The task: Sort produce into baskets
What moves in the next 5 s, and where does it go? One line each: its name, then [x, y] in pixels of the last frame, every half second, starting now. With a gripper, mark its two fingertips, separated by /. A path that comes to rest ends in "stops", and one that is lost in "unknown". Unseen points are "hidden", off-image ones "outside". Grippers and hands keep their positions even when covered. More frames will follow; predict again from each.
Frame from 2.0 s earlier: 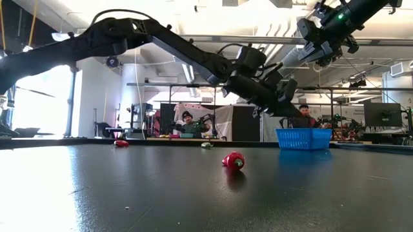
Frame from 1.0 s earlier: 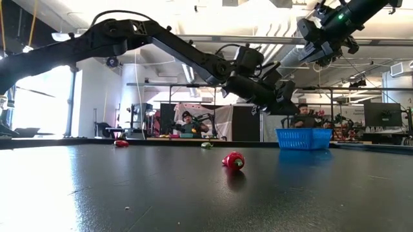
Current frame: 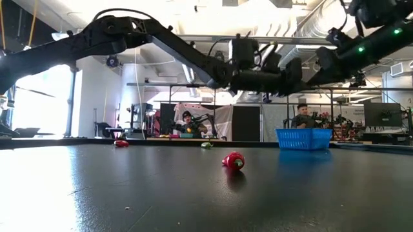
red chili pepper: [121, 144] [121, 144] [121, 144] [121, 144] [121, 144] [121, 144] [121, 144] [138, 135] [159, 123] [245, 106] [283, 110]
left gripper: [315, 87]/[308, 89] [290, 83]/[286, 84] [254, 67]/[252, 67] [188, 81]/[186, 81] [145, 105]/[143, 105] [122, 134]/[125, 133] [119, 146]/[121, 144] [136, 138]/[138, 137] [157, 127]/[159, 126] [245, 108]/[244, 108] [286, 113]/[283, 113]
right gripper: [305, 84]/[308, 84] [313, 80]/[315, 81] [314, 80]/[316, 82] [314, 81]/[316, 82] [314, 81]/[316, 82] [314, 81]/[316, 82] [314, 82]/[317, 83] stops

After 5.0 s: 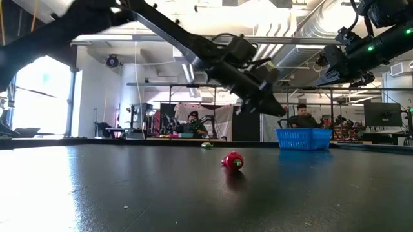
red chili pepper: [283, 110] [287, 116] [290, 120] hidden hidden hidden hidden hidden hidden hidden hidden
left gripper: [286, 113]/[283, 113] [289, 117]/[287, 117] [293, 120]/[289, 120] [297, 116]/[290, 117] [301, 104]/[297, 104] [299, 95]/[295, 95] [285, 85]/[284, 85] [233, 75]/[232, 75] [197, 86]/[196, 86] [189, 95]/[187, 95] [186, 97]/[185, 97]
right gripper: [315, 84]/[318, 85] [315, 85]/[318, 87] [315, 86]/[318, 88] [315, 86]/[318, 88] [315, 87]/[317, 88] [315, 88]/[317, 89] [308, 87]/[311, 89] [280, 87]/[283, 88] [249, 101]/[254, 102] [210, 117]/[219, 120] [199, 140]/[211, 141]

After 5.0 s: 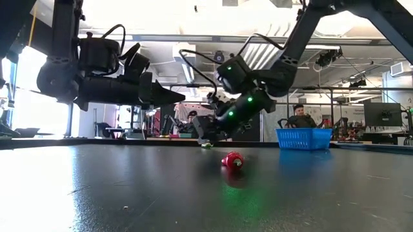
green chili pepper: [206, 146] [206, 146] [237, 136] [285, 123] hidden hidden hidden hidden hidden hidden hidden
left gripper: [186, 97]/[185, 97] [186, 97]/[185, 97] [186, 97]/[185, 97] [186, 97]/[185, 97] [186, 97]/[185, 97] [187, 103]/[186, 103] [189, 108]/[187, 108] [202, 107]/[196, 107] [214, 107]/[205, 107] [223, 106]/[209, 107] [220, 107]/[207, 110]
right gripper: [199, 141]/[210, 142] [203, 145]/[209, 147] [236, 137]/[240, 138] [285, 123]/[289, 124] [300, 132]/[305, 133] [293, 127]/[297, 128] [282, 120]/[285, 120] [259, 116]/[263, 117] [236, 113]/[241, 114] [227, 115]/[233, 117] [226, 145]/[247, 146]

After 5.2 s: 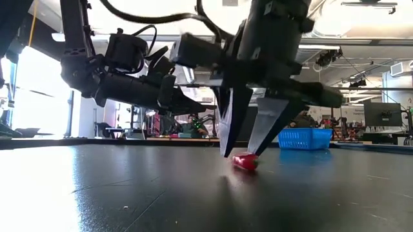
red chili pepper: [245, 162] [246, 154] [263, 140] [281, 125] [296, 115] [305, 128] hidden hidden hidden hidden hidden
left gripper: [218, 107]/[206, 110] [182, 100]/[180, 100] [166, 90]/[164, 90] [150, 81]/[148, 81] [136, 72]/[135, 72] [128, 63]/[127, 63] [117, 61]/[116, 61] [114, 61]/[113, 61] stops
right gripper: [225, 158]/[252, 159] [228, 159]/[241, 155] [250, 143]/[260, 141] [271, 128]/[278, 127] [290, 118]/[294, 117] [300, 131]/[305, 131] [299, 137]/[307, 137] [288, 123]/[293, 123] [286, 106]/[288, 107] [295, 85]/[296, 87] [309, 68]/[310, 69]

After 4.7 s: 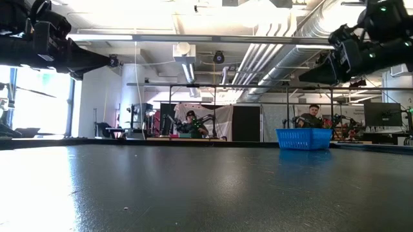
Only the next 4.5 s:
right gripper: [298, 77]/[299, 79] [316, 61]/[318, 63] [312, 73]/[314, 75] stops

